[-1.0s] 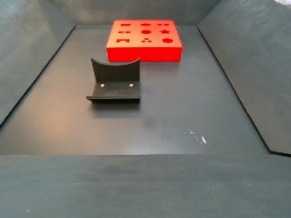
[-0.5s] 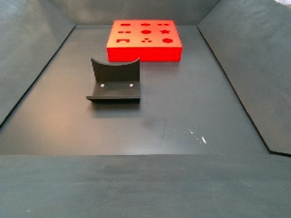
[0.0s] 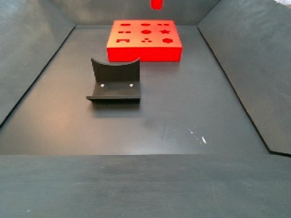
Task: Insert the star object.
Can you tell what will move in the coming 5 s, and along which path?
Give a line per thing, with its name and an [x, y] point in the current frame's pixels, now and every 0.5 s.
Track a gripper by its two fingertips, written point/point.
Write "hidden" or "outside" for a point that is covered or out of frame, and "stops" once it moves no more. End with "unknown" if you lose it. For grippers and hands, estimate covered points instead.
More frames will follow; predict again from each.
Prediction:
red star peg: [157, 4] [162, 9] [165, 11] [166, 17] [166, 17] [166, 17] [166, 17] [166, 18] [166, 22] [166, 25] [166, 28]
robot gripper: outside outside [160, 3]/[168, 3] [161, 11]/[169, 10] [161, 11]/[169, 10] [161, 11]/[169, 11] [161, 11]/[169, 11] [160, 12]/[169, 12] [160, 17]/[168, 17] [160, 21]/[168, 21] [160, 25]/[168, 25]

